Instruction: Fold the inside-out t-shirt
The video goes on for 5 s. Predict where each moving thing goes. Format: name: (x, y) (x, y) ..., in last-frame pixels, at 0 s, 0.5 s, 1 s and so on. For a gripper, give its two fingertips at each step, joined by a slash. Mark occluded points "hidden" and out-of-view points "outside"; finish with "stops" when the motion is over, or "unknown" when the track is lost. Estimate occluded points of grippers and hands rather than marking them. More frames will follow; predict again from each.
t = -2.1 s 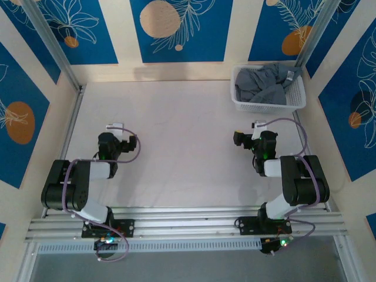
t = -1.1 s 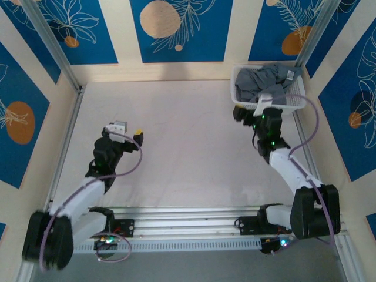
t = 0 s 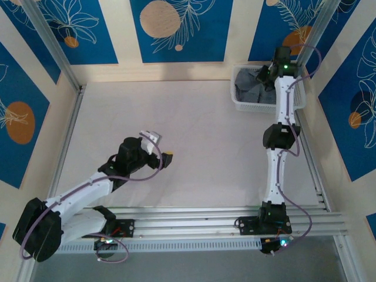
gray t-shirt: (265, 85) (252, 83) (214, 129) (184, 182) (184, 182) (183, 172) (179, 173) (174, 169) (169, 166) (165, 164) (166, 159)
robot's left gripper: (154, 142)/(171, 153) (152, 137)/(170, 149) (148, 139)/(166, 150) (152, 145)/(168, 152) (182, 192)/(194, 204) (169, 161)/(170, 161) (158, 154)/(170, 157) (159, 167)/(159, 167) (135, 153)/(135, 153) (128, 146)/(128, 146) (129, 146)/(130, 146)
robot's right gripper: (261, 80)/(261, 80) (266, 22)/(266, 22) (242, 43)/(245, 43) (265, 99)/(277, 107) (227, 145)/(237, 152) (221, 148)/(222, 148) (218, 153)/(225, 157) (230, 145)/(241, 150) (219, 153)/(232, 147) (217, 168)/(220, 153) (209, 155)/(209, 154)

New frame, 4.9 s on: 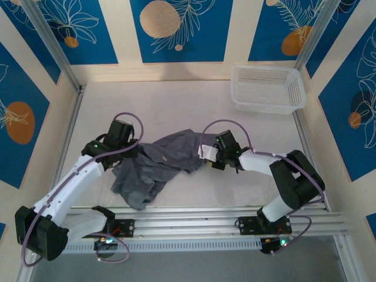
gray t-shirt: (164, 164) (171, 141) (177, 128) (182, 118) (189, 113) (193, 128) (179, 132) (176, 142) stops
robot's left gripper: (130, 146)/(130, 146) (116, 111)/(116, 111) (79, 100)/(80, 100) (87, 68)/(87, 68) (80, 80)/(80, 80) (105, 65)/(105, 65) (123, 58)/(141, 57) (156, 90)/(173, 98) (167, 158)/(180, 174) (169, 161)/(182, 177) (177, 187)/(188, 199)
robot's right gripper: (210, 157)/(210, 157) (224, 112)/(224, 112) (265, 97)/(266, 97) (272, 71)/(272, 71) (309, 89)/(310, 88) (288, 65)/(289, 65) (236, 67)/(251, 66) (217, 116)/(228, 116) (200, 178)/(210, 181) (197, 173)/(197, 173) (201, 167)/(208, 171)

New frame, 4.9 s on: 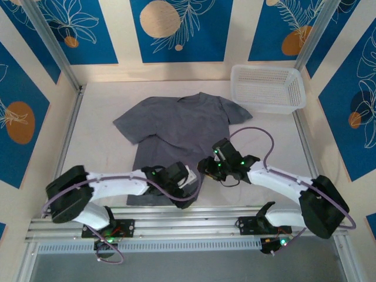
robot's left gripper: (177, 184)/(189, 200) (185, 188)/(185, 188) (184, 166)/(184, 166) (175, 158)/(175, 158) (169, 151)/(169, 151) (169, 146)/(169, 146) (168, 146)/(168, 146) (167, 146)/(168, 146) (159, 146)/(161, 146) (177, 158)/(185, 167) (168, 161)/(178, 177)
robot's right gripper: (199, 169)/(205, 172) (205, 169)/(212, 173) (188, 179)/(197, 171) (167, 169)/(181, 154) (179, 160)/(188, 153) (180, 167)/(190, 158) (176, 166)/(188, 162) (186, 165)/(186, 165) (215, 146)/(215, 146) (218, 146)/(218, 146) (218, 146)/(218, 146)

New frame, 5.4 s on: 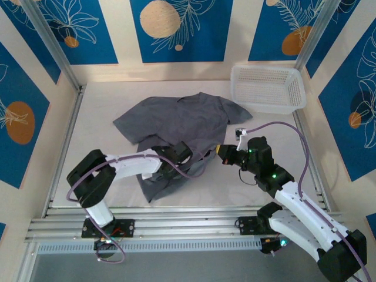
gray t-shirt: (177, 137) (178, 138) (179, 138) (179, 138) (182, 137) (184, 136) (184, 133) (184, 129) (186, 130) (189, 132) (196, 135)
robot's left gripper: (164, 157)/(171, 170) (170, 156)/(170, 156) (168, 163)/(174, 175) (165, 163)/(169, 171) (170, 164)/(171, 164) (180, 152)/(180, 152) (183, 146)/(184, 146) (197, 127)/(197, 127) (202, 121)/(202, 122) (206, 112)/(206, 112) (224, 93)/(224, 93)
robot's right gripper: (218, 146)/(218, 146) (225, 147)/(225, 147) (227, 151)/(227, 151) (227, 151)/(227, 151) (230, 151)/(230, 151) (217, 154)/(223, 153) (188, 162)/(188, 162) (195, 123)/(195, 122) (190, 130)/(190, 130) (180, 153)/(180, 153) (187, 141)/(188, 141)

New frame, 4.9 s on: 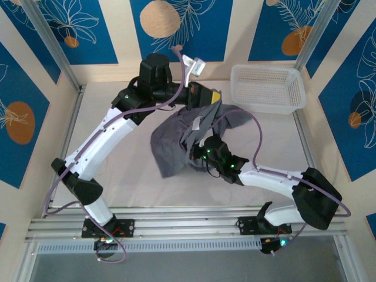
gray t-shirt: (194, 136) (202, 128) (203, 126) (204, 123) (204, 114) (205, 117) (202, 131) (200, 133) (200, 137) (202, 143) (207, 147)
robot's left gripper: (219, 97)/(219, 97) (232, 99)/(232, 99) (244, 115)/(244, 115) (245, 125)/(245, 125) (247, 136)/(247, 136) (257, 126)/(257, 126) (255, 130)/(255, 131) (252, 129)/(252, 130) (221, 121)/(221, 121) (155, 106)/(155, 106) (179, 106)/(189, 113)
robot's right gripper: (191, 138)/(191, 138) (185, 139)/(185, 139) (189, 132)/(189, 132) (187, 120)/(187, 120) (182, 105)/(182, 105) (181, 115)/(181, 115) (181, 125)/(189, 126) (183, 135)/(198, 130) (189, 143)/(190, 143) (191, 138)/(191, 137) (196, 134)/(196, 134)

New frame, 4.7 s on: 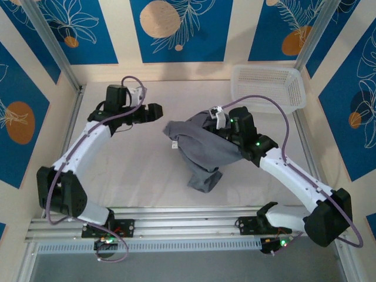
gray t-shirt: (204, 146) (209, 148) (215, 137) (220, 132) (224, 136) (223, 143) (216, 149) (210, 153) (204, 162) (203, 167) (189, 176)
robot's left gripper: (153, 115)/(164, 112) (189, 127)/(200, 136) (168, 148)/(168, 148) (183, 119)/(196, 126) (171, 154)/(174, 153) (159, 131)/(169, 130) (197, 130)/(204, 133) (188, 119)/(188, 119) (190, 134)/(190, 134) (185, 145)/(185, 145) (159, 169)/(159, 170)
robot's right gripper: (195, 133)/(195, 133) (198, 130)/(198, 130) (224, 104)/(225, 104) (217, 108)/(218, 109) (228, 106)/(228, 106) (224, 105)/(225, 105) (208, 116)/(208, 116) (233, 130)/(233, 130) (211, 145)/(220, 138) (183, 165)/(185, 157) (188, 167)/(192, 158)

